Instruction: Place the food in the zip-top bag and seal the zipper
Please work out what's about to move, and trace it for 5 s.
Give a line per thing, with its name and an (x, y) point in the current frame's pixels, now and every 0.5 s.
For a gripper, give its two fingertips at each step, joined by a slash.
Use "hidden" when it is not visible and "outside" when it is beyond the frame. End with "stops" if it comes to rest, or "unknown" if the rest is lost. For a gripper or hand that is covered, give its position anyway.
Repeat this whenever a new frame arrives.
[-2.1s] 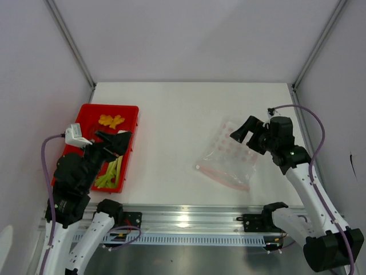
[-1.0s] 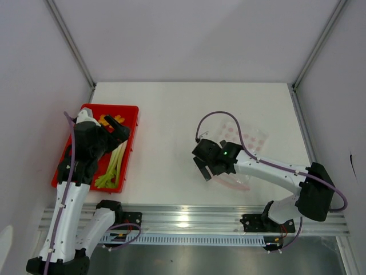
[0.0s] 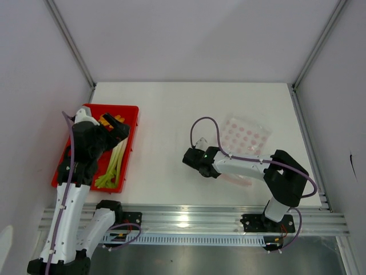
clear zip-top bag: (236, 151) (240, 145) (235, 145) (227, 146) (226, 146) (226, 146) (226, 145) (226, 145) (224, 146) stops
red toy lobster: (94, 154) (94, 154) (94, 154) (94, 154) (94, 151) (95, 149) (95, 148) stops
yellow ginger piece: (112, 121) (112, 121) (112, 121) (112, 121) (113, 121) (115, 121) (118, 121) stops
robot's left gripper: (112, 138)/(128, 126) (105, 138)/(121, 125) (86, 147)/(101, 131) (79, 157)/(93, 143) (87, 166)/(99, 157) (95, 164)/(98, 162) (93, 160)/(93, 160) (83, 160)/(97, 151) (83, 159)/(97, 154) (86, 154)/(97, 151) (86, 156)/(96, 153)
robot's right gripper: (222, 169)/(227, 164) (224, 156)/(225, 156) (209, 151)/(209, 151) (207, 153)/(207, 153) (207, 152)/(207, 152) (208, 151)/(208, 151) (210, 151)/(210, 151) (209, 151)/(209, 151) (208, 154)/(208, 154) stops

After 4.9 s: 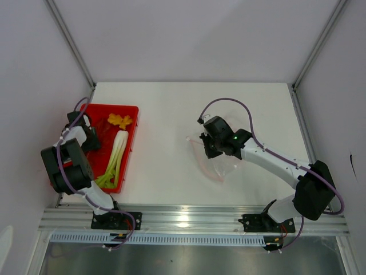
red toy lobster: (94, 145) (94, 148) (94, 148) (94, 148) (94, 147) (94, 146) (94, 147) (93, 146) (98, 140) (116, 140) (145, 149)
robot's left gripper: (86, 154)/(97, 150) (87, 156)/(95, 152) (86, 156)/(90, 154) (86, 154)/(99, 149) (88, 149)/(97, 146) (89, 146)/(97, 144) (89, 147)/(98, 144) (86, 150)/(95, 146) (91, 140)/(101, 136) (110, 137)/(120, 134) (140, 143)/(149, 144)
robot's right gripper: (207, 153)/(207, 153) (206, 155)/(206, 155) (206, 155)/(206, 155) (206, 156)/(206, 156) (206, 156)/(206, 156) (206, 156)/(206, 156) (206, 156)/(206, 156) (206, 156)/(206, 156) (207, 156)/(207, 156) (208, 152)/(208, 152) (214, 147)/(214, 147)

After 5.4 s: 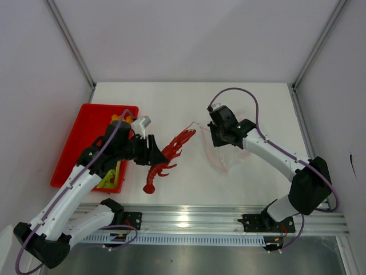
clear zip-top bag: (230, 139) (236, 132) (233, 128) (232, 126) (227, 126) (220, 134) (216, 143) (213, 145) (208, 143) (206, 140) (205, 140)
red toy lobster: (168, 157) (179, 162) (184, 163) (187, 163) (189, 163) (190, 164) (189, 168) (189, 171) stops
robot's left gripper: (159, 159)/(166, 160) (173, 168)/(177, 166) (179, 171)/(181, 166) (182, 172)/(184, 165) (185, 171)/(188, 164) (187, 171)/(189, 163) (186, 174)/(189, 166) (187, 175)/(190, 167) stops
robot's right gripper: (216, 142)/(216, 142) (220, 136)/(220, 136) (219, 132)/(219, 132) (219, 134)/(219, 134) (215, 135)/(215, 135) (207, 141)/(207, 141) (202, 145)/(202, 145) (196, 154)/(196, 154) (197, 155)/(197, 155) stops

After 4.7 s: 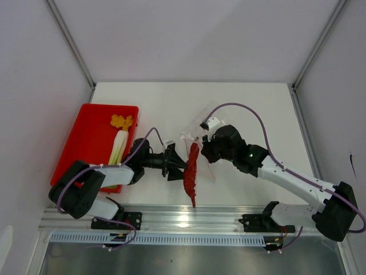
clear zip-top bag: (206, 139) (204, 141) (201, 143) (201, 140) (202, 150) (204, 149) (208, 146) (214, 145) (217, 143) (220, 142) (223, 142)
red toy lobster: (192, 170) (192, 170) (193, 170) (192, 167) (197, 169) (196, 164) (201, 157) (203, 153) (204, 151) (205, 150) (207, 149)
robot's left gripper: (189, 176)/(191, 168) (190, 174)/(191, 166) (192, 175)/(192, 166) (191, 172)/(191, 162) (189, 174)/(190, 160) (181, 161)/(185, 157) (179, 180)/(188, 177) (187, 175)/(196, 172) (189, 172)/(196, 170) (191, 170)/(198, 169) (193, 167)/(194, 167)
robot's right gripper: (201, 152)/(201, 152) (197, 153)/(197, 153) (196, 155)/(196, 155) (197, 156)/(197, 156) (195, 156)/(195, 156) (196, 148)/(196, 148) (201, 141)/(201, 141) (205, 140)/(205, 140) stops

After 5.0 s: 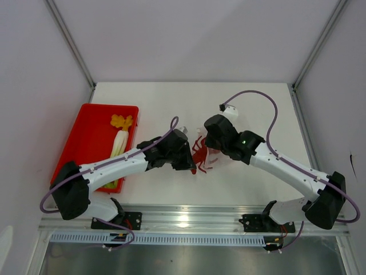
clear zip-top bag: (222, 142) (224, 145) (226, 147) (224, 141) (218, 134) (216, 135) (217, 141) (220, 145) (220, 152) (215, 156) (208, 159)
red toy lobster: (206, 149) (209, 148) (210, 151) (209, 146) (205, 139) (204, 138) (206, 141) (214, 142) (218, 150) (214, 157) (205, 161)
robot's left gripper: (193, 168)/(195, 167) (190, 167)/(191, 167) (191, 170)/(192, 170) (190, 168)/(191, 168) (190, 157)/(191, 157) (193, 159)/(194, 159) (192, 162)/(193, 162) (198, 157)/(199, 157) (201, 162)/(203, 161) (192, 161)/(207, 160) (180, 159)/(197, 161)
robot's right gripper: (207, 138)/(207, 138) (213, 144)/(213, 144) (216, 146)/(216, 146) (215, 132)/(215, 132) (212, 145)/(212, 145) (209, 144)/(209, 144) (205, 142)/(205, 142) (203, 144)/(203, 144) (203, 141)/(203, 141) stops

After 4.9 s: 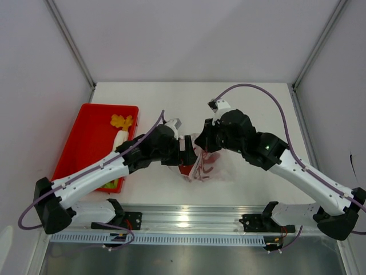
clear zip-top bag: (206, 159) (215, 159) (220, 158) (220, 158) (219, 158) (218, 159) (218, 159) (218, 159) (218, 157) (217, 153) (219, 153)
red toy lobster: (203, 160) (210, 162) (215, 162) (216, 163) (215, 163) (214, 163) (214, 163) (214, 163) (213, 161) (211, 156) (213, 157)
celery stalk: (114, 161) (114, 161) (114, 161) (114, 161) (114, 161) (116, 161) (118, 160) (117, 154) (117, 144) (135, 130) (159, 155)
robot's left gripper: (180, 161)/(198, 161) (180, 158)/(197, 160) (137, 144)/(153, 139) (114, 156)/(129, 142) (103, 164)/(117, 151) (105, 164)/(120, 156) (115, 165)/(121, 163) (113, 161)/(117, 159) (114, 152)/(117, 150) (130, 134)/(133, 133) (165, 165)/(167, 165)
robot's right gripper: (197, 141)/(197, 141) (208, 145)/(208, 145) (216, 142)/(216, 142) (215, 143)/(215, 143) (211, 147)/(211, 147) (209, 148)/(209, 148) (208, 147)/(208, 147) (208, 147)/(208, 147) (206, 146)/(206, 146) (206, 138)/(206, 138) (210, 137)/(210, 137)

